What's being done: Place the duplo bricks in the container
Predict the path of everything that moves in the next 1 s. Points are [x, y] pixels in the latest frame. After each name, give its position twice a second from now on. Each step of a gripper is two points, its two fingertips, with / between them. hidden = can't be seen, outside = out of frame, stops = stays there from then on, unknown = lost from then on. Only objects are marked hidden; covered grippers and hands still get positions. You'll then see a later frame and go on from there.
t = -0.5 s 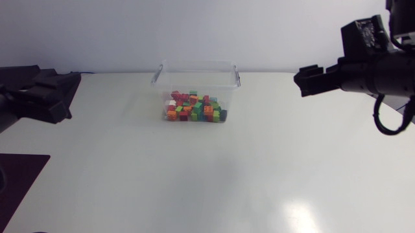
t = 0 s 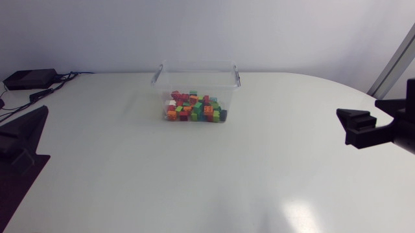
robot's left gripper: [7, 104]/[54, 113] [2, 121]/[51, 129] [42, 137]/[82, 141]
robot's right gripper: [331, 115]/[372, 107] [338, 137]/[381, 128] [327, 143]/[366, 140]

